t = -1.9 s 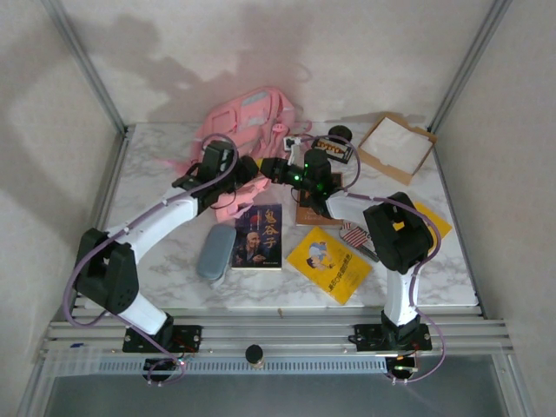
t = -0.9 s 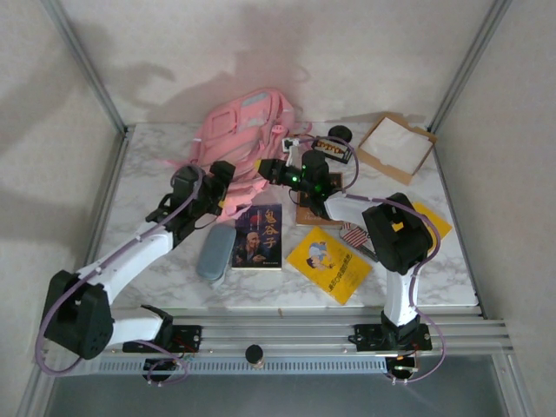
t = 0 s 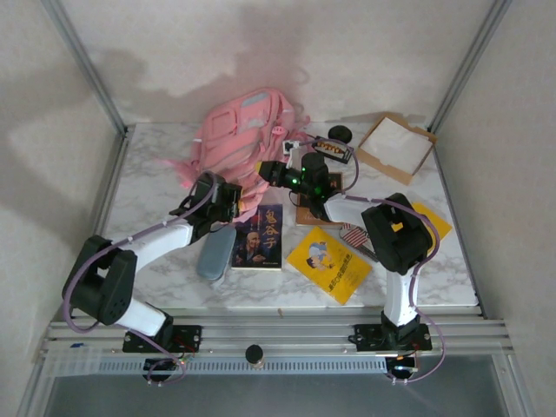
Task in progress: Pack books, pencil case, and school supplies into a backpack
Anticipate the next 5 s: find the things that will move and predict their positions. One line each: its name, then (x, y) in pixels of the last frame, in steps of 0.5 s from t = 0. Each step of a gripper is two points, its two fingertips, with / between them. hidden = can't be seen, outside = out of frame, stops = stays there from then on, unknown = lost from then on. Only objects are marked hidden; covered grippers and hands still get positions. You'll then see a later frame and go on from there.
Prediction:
robot's left gripper: (247, 200)/(249, 191) (249, 195)/(249, 195) (245, 188)/(245, 188) (244, 180)/(245, 180) (245, 181)/(245, 181) (236, 185)/(245, 174) (255, 174)/(265, 163) (255, 183)/(262, 176) (260, 181)/(263, 178) (263, 180)/(264, 179) (256, 180)/(257, 180)
robot's right gripper: (257, 164)/(258, 164) (260, 165)/(262, 166) (262, 165)/(269, 173) (268, 173)/(272, 184) (265, 173)/(265, 175) (265, 178)/(266, 179) (264, 178)/(265, 179) (263, 179)/(264, 180) (264, 179)/(265, 180) (262, 179)/(263, 179) (259, 178)/(260, 179)

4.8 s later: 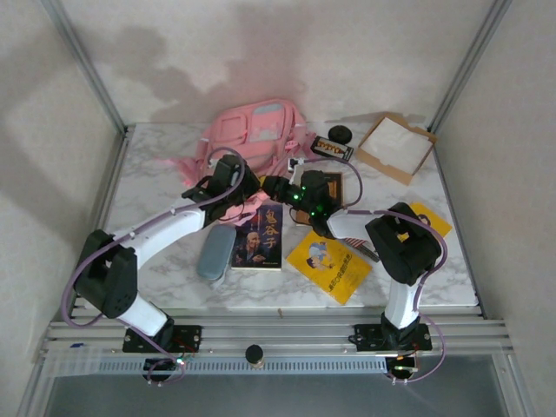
pink backpack: (249, 152) (250, 153) (250, 154) (250, 155) (249, 155) (248, 155) (248, 154) (249, 159) (250, 165) stops
robot's left gripper: (262, 180)/(262, 180) (251, 178)/(251, 178) (249, 177)/(249, 177) (246, 173)/(246, 173) (202, 177)/(202, 177) (189, 165)/(189, 165) (199, 159)/(199, 159) (203, 159)/(203, 159) (208, 163)/(208, 163) stops
robot's right gripper: (262, 179)/(263, 179) (257, 177)/(258, 178) (260, 175)/(261, 176) (259, 173)/(260, 174) (270, 165)/(271, 166) (268, 164)/(273, 168) (271, 170)/(290, 170) (274, 174)/(297, 166) (239, 182)/(256, 168) (224, 189)/(232, 176) (221, 191)/(222, 188)

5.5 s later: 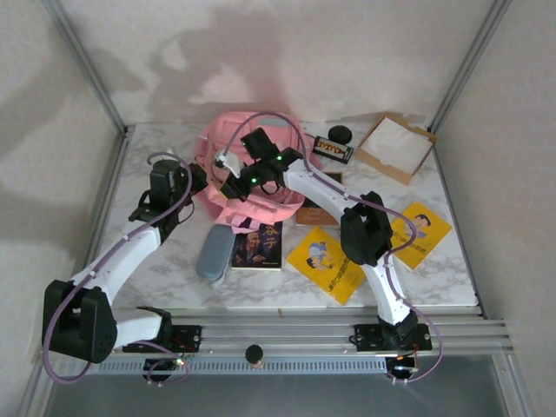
pink backpack: (251, 166) (246, 168) (241, 171) (225, 167) (219, 169) stops
robot's left gripper: (206, 166)/(206, 166) (199, 166)/(199, 166) (189, 160)/(189, 160) (165, 176)/(165, 176) (145, 180)/(157, 164) (217, 187)/(237, 179) (288, 209)/(310, 206) (304, 201)/(326, 198) stops
robot's right gripper: (221, 191)/(221, 191) (225, 194)/(225, 193) (225, 193)/(225, 192) (216, 201)/(216, 200) (219, 203)/(225, 184) (273, 197)/(296, 190) (326, 191)/(349, 201) (329, 195)/(350, 206) (327, 195)/(343, 203) (330, 194)/(340, 200) (328, 190)/(335, 194)

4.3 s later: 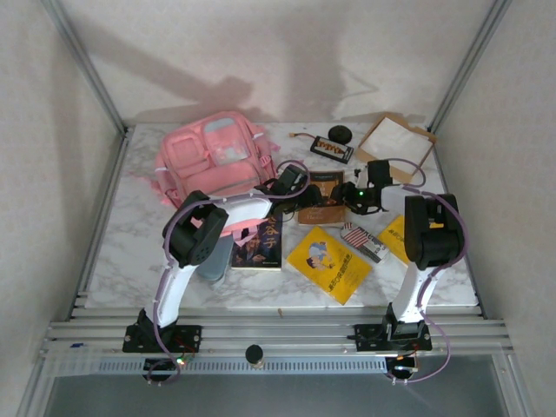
brown book: (321, 198) (320, 196) (319, 195) (318, 187) (312, 171) (303, 159) (299, 148) (299, 136) (306, 125) (315, 131) (324, 138)
robot's left gripper: (308, 204)/(326, 199) (307, 204)/(325, 199) (307, 204)/(324, 199) (308, 201)/(327, 195) (289, 170)/(305, 161) (296, 173)/(303, 168) (297, 164)/(298, 162) (302, 145)/(302, 143) (309, 138)/(309, 136) (310, 144)/(310, 142) (276, 153)/(289, 147)
robot's right gripper: (331, 196)/(341, 202) (328, 190)/(336, 195) (331, 191)/(334, 193) (332, 187)/(334, 189) (329, 169)/(330, 170) (318, 160)/(319, 162) (318, 150)/(323, 156) (336, 151)/(341, 167) (320, 138)/(318, 154) (324, 139)/(325, 143) (339, 145)/(341, 147)

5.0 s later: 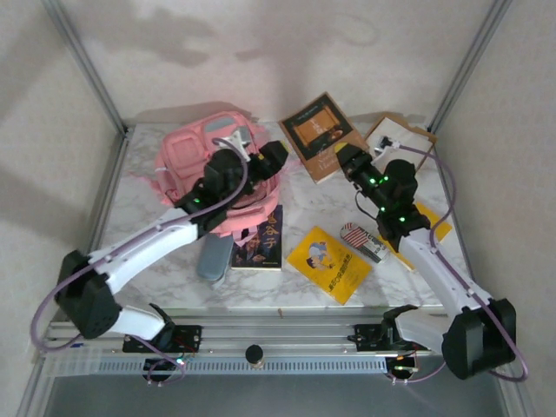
pink backpack: (217, 171) (217, 171) (218, 171) (216, 169) (210, 161) (208, 161) (207, 161) (209, 161) stops
brown book: (324, 138) (322, 152) (320, 166) (319, 177) (318, 178) (312, 179) (300, 178) (282, 175) (264, 172) (257, 169) (257, 170)
robot's left gripper: (278, 153)/(291, 147) (238, 189)/(259, 191) (235, 191)/(262, 199) (242, 179)/(262, 190) (247, 167)/(251, 170) (247, 166)/(247, 166) (242, 150)/(242, 150) (236, 125)/(236, 125) (241, 137)/(247, 139) (211, 163)/(234, 169) (221, 183)/(235, 188)
robot's right gripper: (339, 145)/(340, 147) (324, 170)/(326, 171) (322, 178)/(324, 179) (331, 178)/(333, 180) (332, 178)/(334, 180) (330, 179)/(332, 181) (307, 171)/(309, 173) (295, 169)/(297, 172) (269, 168)/(270, 171) stops

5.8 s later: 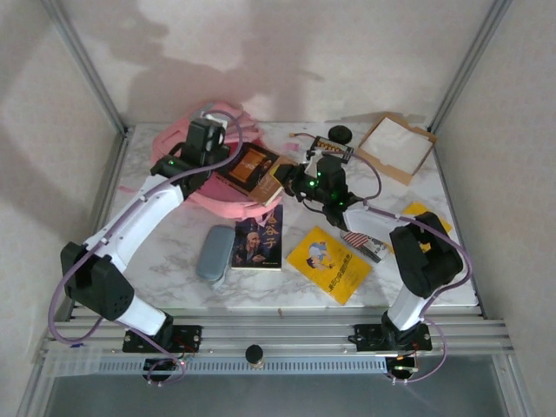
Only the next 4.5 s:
brown book: (257, 173) (232, 162) (217, 155) (212, 157) (214, 160) (214, 158) (209, 155) hidden hidden hidden
robot's left gripper: (221, 145)/(221, 145) (224, 142)/(224, 142) (231, 144)/(231, 144) (230, 143)/(230, 143) (222, 139)/(222, 139) (213, 140)/(213, 140) (217, 173)/(217, 173) (229, 198)/(246, 198) (249, 237)/(263, 235) (253, 240)/(265, 237)
robot's right gripper: (272, 171)/(273, 173) (248, 157)/(249, 159) (232, 152)/(233, 154) (221, 151)/(229, 161) (228, 150)/(249, 161) (268, 193)/(292, 201) (270, 223)/(291, 229) (271, 233)/(285, 238) (271, 237)/(280, 240) (270, 235)/(276, 237)

